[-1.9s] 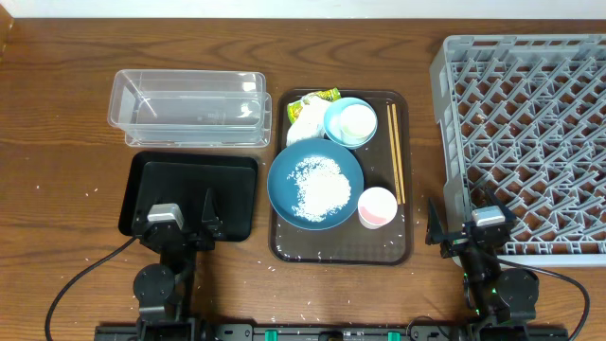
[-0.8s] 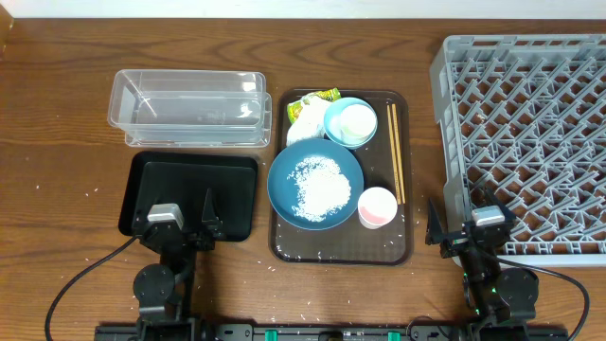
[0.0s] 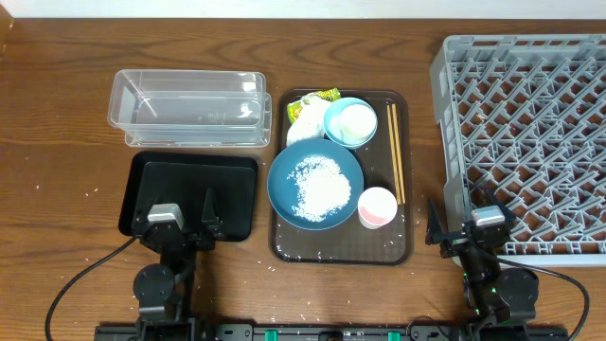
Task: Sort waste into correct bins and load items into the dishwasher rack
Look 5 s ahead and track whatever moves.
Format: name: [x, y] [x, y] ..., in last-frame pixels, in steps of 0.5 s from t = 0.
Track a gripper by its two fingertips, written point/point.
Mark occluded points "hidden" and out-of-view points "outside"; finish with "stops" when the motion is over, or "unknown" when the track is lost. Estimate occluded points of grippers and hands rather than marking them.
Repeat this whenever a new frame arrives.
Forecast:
robot's left gripper: [163, 196]/[212, 193] [180, 191]/[228, 196] [197, 189]/[243, 203] [211, 187]/[256, 211] [208, 166]/[253, 184] [236, 122]/[271, 146] [248, 113]/[282, 126] [262, 60]/[311, 78] [273, 54]/[317, 69] [286, 55]/[327, 70] [302, 73]/[335, 85]

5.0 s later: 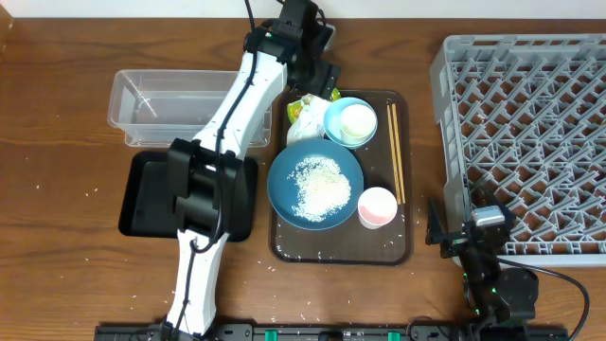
crumpled white napkin: [308, 119] [308, 119] [308, 119] [308, 119] [308, 119] [307, 118] [308, 108] [276, 80] [209, 64] [183, 85] [188, 106]
robot's left gripper: [302, 73]/[335, 85] [304, 83]/[332, 94] [306, 87]/[329, 96] [306, 98]/[325, 104] [313, 100]/[318, 102] [315, 102]/[316, 102] [316, 77]/[317, 77] [279, 47]/[280, 47] [187, 36]/[187, 35] [157, 64]/[158, 63] [161, 93]/[164, 85]

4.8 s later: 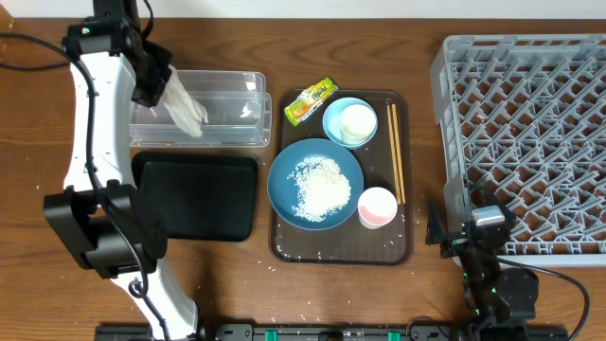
crumpled white napkin: [184, 102] [195, 113] [202, 119] stops
yellow-green snack wrapper: [311, 101] [311, 101] [311, 101] [311, 101] [311, 101] [311, 102] [312, 105] [311, 107] [282, 87] [235, 77] [203, 103]
robot's left gripper: [161, 85]/[161, 84] [159, 96]/[166, 73] [237, 45]/[260, 34] [304, 45]/[334, 57] [303, 62]/[330, 73] [306, 82]/[331, 93] [312, 94]/[330, 102] [321, 98]/[322, 98] [310, 55]/[312, 55] [189, 65]/[190, 64] [168, 81]/[181, 53]

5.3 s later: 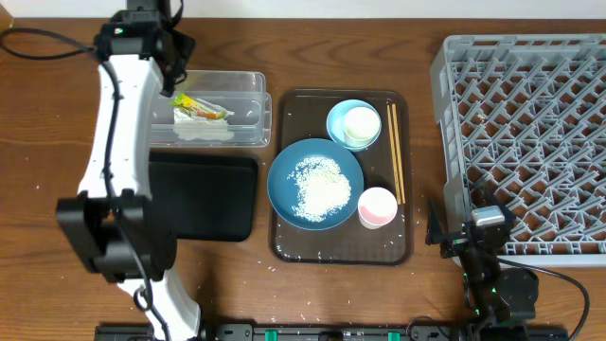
robot's left gripper: [161, 78]/[175, 49] [42, 137]/[52, 90] [19, 160]/[25, 109] stops
robot's right gripper: [430, 199]/[482, 189] [430, 199]/[482, 189] [430, 199]/[482, 189] [424, 205]/[480, 179] [447, 194]/[503, 167] [396, 126]/[435, 96] [334, 136]/[360, 104] [349, 88]/[373, 87] [328, 108]/[354, 105] [331, 118]/[353, 117] [340, 125]/[352, 125]

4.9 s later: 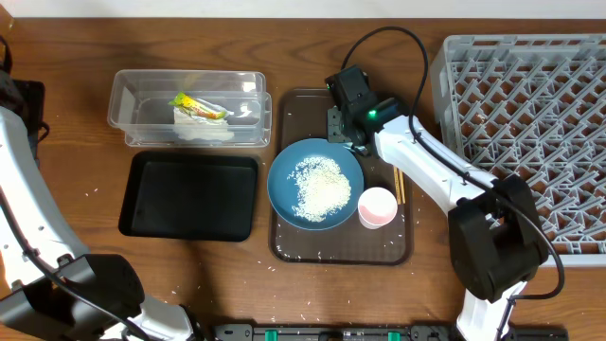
white cup: hidden hidden hidden [512, 60] [520, 68] [532, 83] [545, 97] [582, 103] [567, 97] [564, 97] [573, 104]
robot's right gripper: [338, 124]/[351, 124] [344, 126]/[348, 126] [345, 116]/[345, 116] [459, 52]/[459, 52] [573, 68]/[573, 68] [577, 87]/[577, 87] [564, 98]/[564, 98] [604, 103]/[604, 103] [587, 95]/[587, 95] [581, 102]/[581, 102] [596, 112]/[596, 112]

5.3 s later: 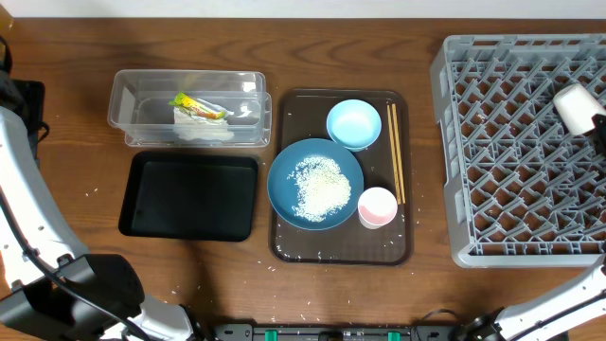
white cup: [579, 109] [577, 122] [576, 127] stops
robot's right gripper: [600, 116]/[599, 118] outside [601, 95]/[601, 95] [571, 107]/[571, 107] outside outside [594, 119]/[594, 119] [600, 132]/[600, 132] [598, 96]/[598, 96] [588, 115]/[588, 115] [604, 127]/[604, 127]

